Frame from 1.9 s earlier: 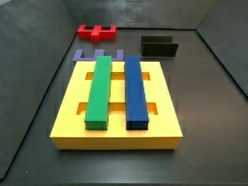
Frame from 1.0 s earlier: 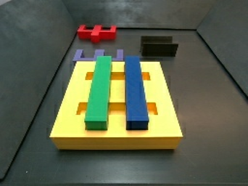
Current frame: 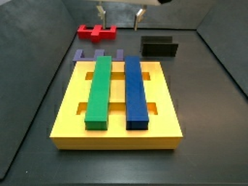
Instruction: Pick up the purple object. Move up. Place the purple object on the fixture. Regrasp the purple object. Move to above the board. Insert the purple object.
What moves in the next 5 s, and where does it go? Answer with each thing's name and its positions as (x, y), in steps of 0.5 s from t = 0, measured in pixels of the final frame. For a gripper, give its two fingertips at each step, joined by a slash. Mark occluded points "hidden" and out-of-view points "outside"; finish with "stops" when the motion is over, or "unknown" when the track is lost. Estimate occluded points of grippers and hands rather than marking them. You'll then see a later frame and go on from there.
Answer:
purple three-pronged block: (98, 59) (98, 59) (98, 59) (98, 59) (98, 59) (98, 59) (98, 59) (98, 59) (97, 59) (101, 51) (108, 39)
robot gripper: (104, 29)/(135, 30) (94, 41)/(125, 43) (86, 55)/(115, 56) (85, 63)/(114, 63) (84, 66)/(113, 67) (83, 67)/(112, 68) (84, 68)/(110, 68) (87, 67)/(107, 67) (90, 66)/(104, 67) (95, 58)/(107, 59) (101, 46)/(114, 45)

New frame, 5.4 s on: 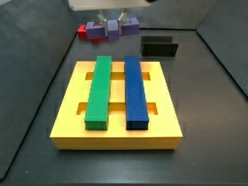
purple three-pronged block: (113, 30) (126, 19) (138, 15) (143, 20) (148, 26) (154, 31) (158, 35) (162, 38) stops
robot gripper: (106, 36)/(120, 35) (120, 23)/(134, 22) (131, 16)/(145, 15) (137, 20)/(151, 20) (143, 24)/(156, 25) (149, 28)/(162, 30) (155, 32)/(167, 33) (159, 35)/(171, 36) (157, 37)/(172, 37) (151, 35)/(177, 37) (151, 32)/(177, 34)

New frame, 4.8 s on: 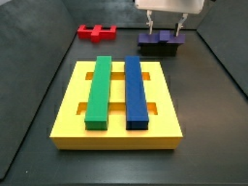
robot gripper: (150, 35)/(176, 36) (153, 28)/(179, 30) (155, 26)/(180, 27) (153, 26)/(180, 27) (152, 25)/(179, 26) (151, 32)/(177, 32) (149, 38)/(175, 38) (149, 39)/(174, 40) (154, 38)/(170, 39) (156, 37)/(168, 38) (155, 37)/(167, 37)

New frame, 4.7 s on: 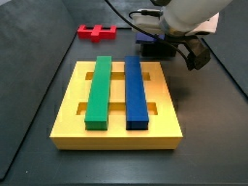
purple three-pronged block: (159, 38) (159, 37) (164, 22) hidden hidden hidden (121, 0) (120, 11) (119, 34) (117, 68) (114, 82)
robot gripper: (155, 37)/(167, 38) (155, 36)/(167, 37) (160, 19)/(173, 19) outside outside outside outside outside outside (104, 54)/(132, 55) (102, 71)/(127, 72)

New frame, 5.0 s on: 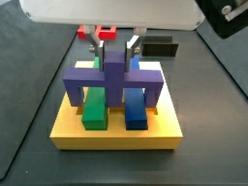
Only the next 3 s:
purple three-pronged block: (114, 82) (117, 92) (116, 92) (116, 92) (116, 93) (116, 94) (118, 99)
robot gripper: (102, 71)/(127, 72) (105, 82)/(129, 82) (105, 82)/(129, 82) (105, 82)/(129, 83) (105, 83)/(128, 83) (105, 85)/(129, 85) (108, 91)/(131, 92)

